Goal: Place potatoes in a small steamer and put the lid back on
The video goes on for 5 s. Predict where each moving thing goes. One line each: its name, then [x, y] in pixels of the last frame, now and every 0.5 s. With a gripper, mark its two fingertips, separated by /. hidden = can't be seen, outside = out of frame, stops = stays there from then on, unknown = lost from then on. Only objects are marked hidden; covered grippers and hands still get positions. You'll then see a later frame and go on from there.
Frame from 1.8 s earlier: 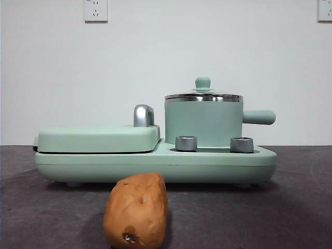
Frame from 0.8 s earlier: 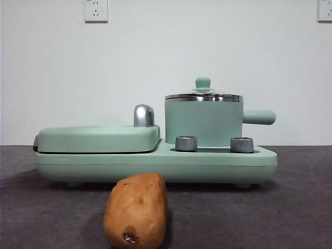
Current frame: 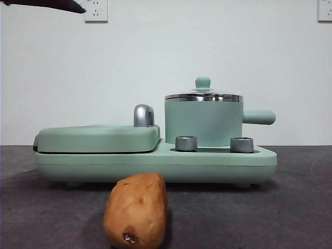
glass lid with green knob: [203, 91] [203, 91] [203, 91] [203, 91] [203, 91] [204, 91] [204, 89] [181, 61] [115, 2] [67, 0] [44, 0]
left gripper: [86, 11]/[101, 0] [129, 16]/[152, 0] [164, 36]/[195, 20] [184, 72]/[217, 62] [191, 86]/[223, 79] [194, 87]/[218, 83] [197, 86]/[212, 84] [196, 80]/[211, 78] outside outside outside
right gripper: outside outside outside outside outside outside outside outside [169, 8]/[231, 40] [110, 105]/[186, 123] [99, 178]/[183, 181]

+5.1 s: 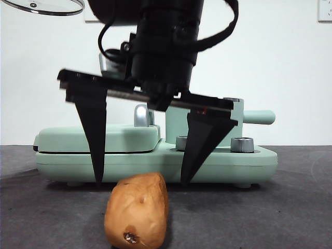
glass lid with green knob: [41, 0] [41, 0] [41, 0] [37, 0] [38, 0] [38, 2] [39, 4] [39, 5] [42, 7] [61, 5] [96, 8]
orange-brown potato: [136, 211] [137, 211] [149, 199] [153, 80] [187, 73] [206, 86] hidden hidden hidden hidden hidden
right gripper: [99, 187]/[184, 187] [96, 220]/[184, 215] [120, 207]/[175, 196] [133, 91]/[170, 82] [171, 80]/[201, 76] [194, 88]/[216, 87] [198, 114]/[220, 113] [193, 109]/[224, 110] [199, 50]/[232, 56] outside outside

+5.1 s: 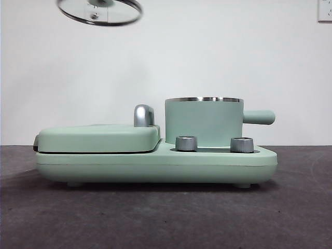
glass lid with green knob: [100, 8] [155, 36] [189, 67] [202, 80] [203, 86] [203, 90] stops
left gripper: outside [148, 26]/[165, 25] [181, 60]/[198, 58] [194, 74]/[210, 72] [195, 82]/[212, 80] [196, 88]/[212, 86] [189, 86]/[221, 78] outside outside outside outside

